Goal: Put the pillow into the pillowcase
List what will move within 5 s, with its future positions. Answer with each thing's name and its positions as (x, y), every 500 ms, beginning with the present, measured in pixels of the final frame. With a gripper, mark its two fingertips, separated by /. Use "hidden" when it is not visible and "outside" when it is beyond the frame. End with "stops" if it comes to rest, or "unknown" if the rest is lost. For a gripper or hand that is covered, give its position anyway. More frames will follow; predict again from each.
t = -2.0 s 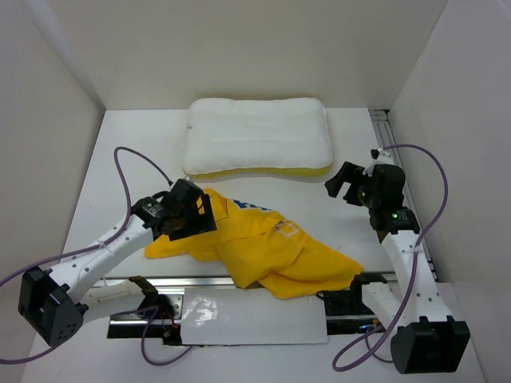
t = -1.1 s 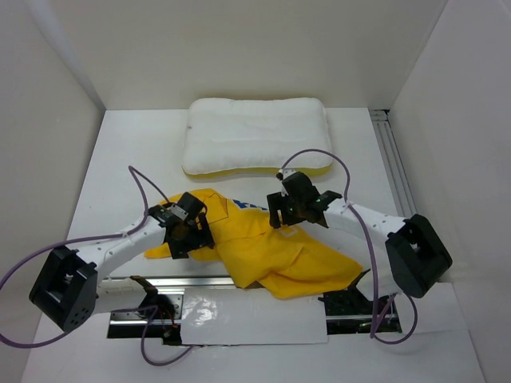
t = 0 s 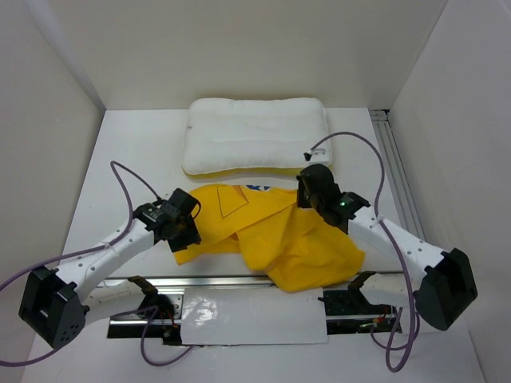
yellow printed pillowcase: (273, 234) (281, 230) (283, 230) (271, 207) (225, 170) (224, 198) (217, 233) (209, 243) stops
robot's left gripper: (186, 247)/(198, 242) (186, 258)/(204, 253) (200, 247)/(200, 247) (172, 171)/(172, 171) (87, 136)/(87, 136) (83, 125)/(83, 125) (108, 164)/(108, 164) (97, 170)/(97, 170) (96, 166)/(96, 166) (100, 166)/(100, 166) (100, 164)/(100, 164)
robot's right gripper: (299, 194)/(299, 194) (312, 193)/(312, 193) (313, 194)/(313, 194) (312, 160)/(312, 160) (345, 116)/(345, 116) (307, 112)/(307, 112) (270, 180)/(292, 175) (301, 201)/(325, 201) (274, 199)/(294, 196) (263, 182)/(282, 182) (269, 178)/(281, 180)

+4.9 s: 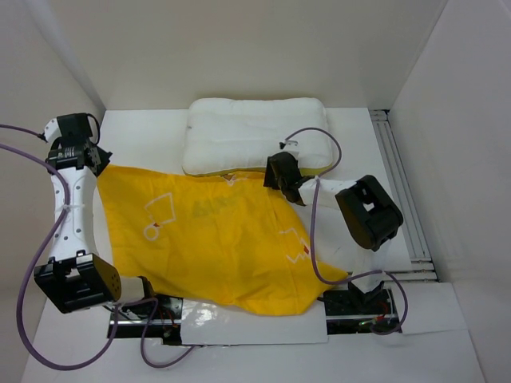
yellow printed pillowcase: (209, 243) (208, 241) (208, 240) (208, 240) (206, 221) (201, 174) (194, 163) (209, 230) (232, 254) stops
robot's left gripper: (100, 164)/(100, 164) (97, 163)/(97, 163) (96, 160)/(96, 160) (96, 159)/(96, 159) (95, 158)/(95, 158) (36, 113)/(36, 113) outside (78, 107)/(78, 107) (105, 186)/(105, 186) (101, 157)/(121, 136) (179, 235)/(204, 226)
robot's right gripper: (267, 178)/(281, 179) (296, 193)/(296, 193) (278, 172)/(285, 172) (267, 181)/(277, 179) (275, 189)/(275, 189) (335, 103)/(335, 103) (425, 77)/(425, 77) (300, 118)/(300, 118) (273, 173)/(285, 169) (269, 171)/(292, 164) (278, 210)/(302, 204)

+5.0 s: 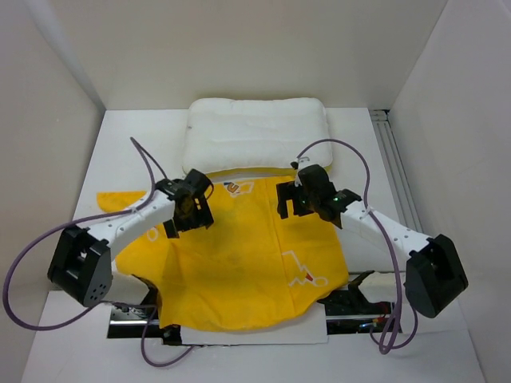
white pillow with yellow side band: (258, 137) (258, 137) (258, 137) (258, 137) (258, 137) (255, 136) (275, 131) (302, 153) (310, 183) (309, 203) (310, 213)
yellow printed pillowcase: (232, 254) (229, 252) (210, 241) (188, 223) (188, 223) (187, 223) (186, 222) (185, 221) (184, 219) stops
robot's left gripper: (179, 235)/(204, 226) (196, 238)/(204, 235) (180, 211)/(180, 211) (159, 176)/(159, 176) (144, 178)/(155, 172) (152, 196)/(175, 184) (175, 196)/(199, 186) (199, 206)/(219, 203) (209, 194)/(226, 191) (207, 186)/(230, 182) (177, 188)/(201, 180)
robot's right gripper: (278, 210)/(302, 204) (277, 214)/(301, 209) (273, 216)/(296, 211) (246, 227)/(268, 216) (232, 146)/(256, 137) (204, 151)/(224, 141) (222, 135)/(222, 135) (293, 116)/(293, 116) (291, 176)/(291, 176) (279, 208)/(282, 206) (249, 203)/(272, 189)

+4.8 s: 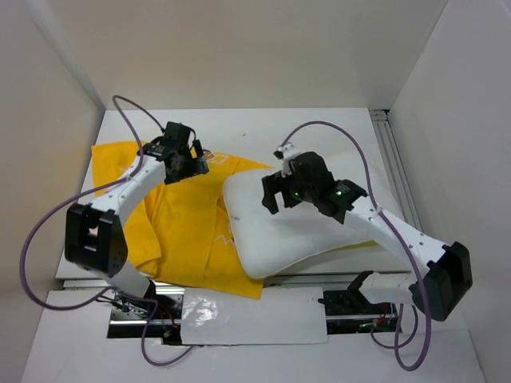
white pillow with yellow side band: (310, 213) (310, 213) (314, 211) (317, 211) (309, 220) (299, 224) (285, 214) (280, 204) (277, 194) (282, 191) (288, 187)
yellow printed pillowcase: (182, 215) (182, 215) (182, 215) (182, 215) (183, 215) (183, 214) (182, 214) (183, 210) (184, 204) (189, 190) (195, 175)
robot's left gripper: (180, 180)/(205, 172) (183, 218)/(208, 214) (196, 216)/(220, 214) (206, 210)/(206, 210) (202, 195)/(202, 195) (196, 197)/(196, 197) (200, 199)/(200, 199) (203, 204)/(203, 204) (197, 203)/(197, 203) (204, 204)/(204, 204) (204, 208)/(204, 208)
robot's right gripper: (263, 203)/(285, 191) (237, 225)/(260, 212) (259, 211)/(259, 211) (261, 210)/(261, 210) (250, 237)/(250, 237) (246, 236)/(246, 236) (224, 216)/(224, 216) (215, 185)/(215, 185) (219, 179)/(219, 179) (220, 169)/(220, 169) (237, 156)/(237, 156)

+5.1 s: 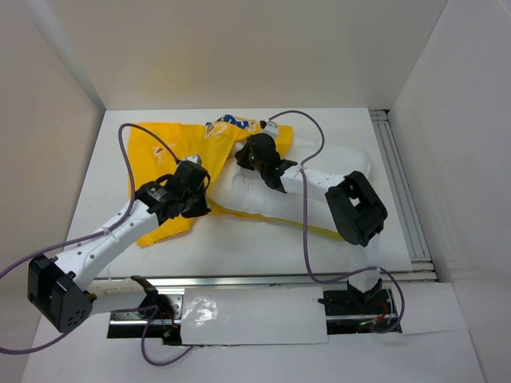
white pillow with yellow side band: (289, 187) (295, 187) (301, 187) (303, 187) (289, 229) (287, 238) (287, 239) (288, 237) (288, 236) (288, 235) (281, 228)
yellow printed pillowcase: (196, 172) (197, 174) (198, 175) (198, 176) (186, 197) (177, 202) (176, 203) (176, 202) (178, 202) (179, 201) (180, 191)
robot's left gripper: (207, 210)/(207, 210) (240, 204)/(240, 204) (227, 176)/(255, 176) (228, 191)/(246, 191) (222, 215)/(222, 215) (217, 180)/(245, 179) (230, 181)/(255, 182) (245, 172)/(245, 172) (249, 165)/(249, 165) (256, 161)/(256, 161) (275, 151)/(275, 151)
robot's right gripper: (238, 154)/(238, 154) (238, 151)/(239, 152) (260, 133)/(283, 135) (299, 159)/(321, 165) (287, 194)/(310, 197) (293, 206)/(319, 206) (296, 207)/(323, 205) (290, 201)/(315, 192) (281, 188)/(299, 174) (282, 190)/(282, 190) (270, 180)/(270, 180)

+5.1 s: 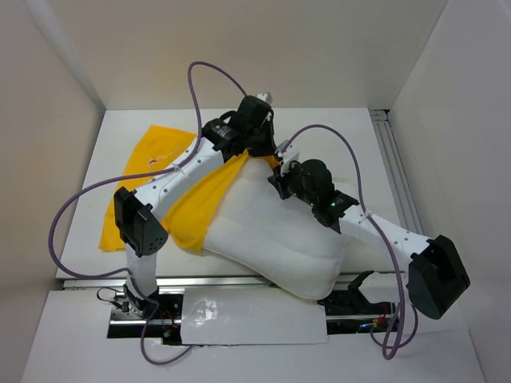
white pillow with yellow side band: (279, 227) (275, 228) (271, 226) (270, 225) (270, 225) (271, 220) (269, 207) (267, 196) (266, 195) (264, 193) (260, 190)
yellow printed pillowcase: (180, 188) (190, 171) (191, 167) (195, 165) (196, 164) (196, 161) stops
robot's left gripper: (278, 153)/(278, 153) (294, 163)/(294, 163) (288, 164)/(306, 164) (263, 169)/(289, 170) (177, 225)/(202, 214) (172, 229)/(195, 215) (184, 224)/(206, 213) (189, 204)/(206, 192) (190, 188)/(208, 180) (195, 172)/(195, 172) (210, 184)/(210, 184)
robot's right gripper: (268, 178)/(268, 178) (267, 177)/(267, 177) (265, 175)/(281, 168) (274, 188)/(300, 180) (236, 255)/(252, 231) (244, 231)/(244, 231) (243, 194)/(243, 194) (244, 189)/(244, 189) (244, 184)/(244, 184) (242, 184)/(242, 184) (237, 176)/(237, 176)

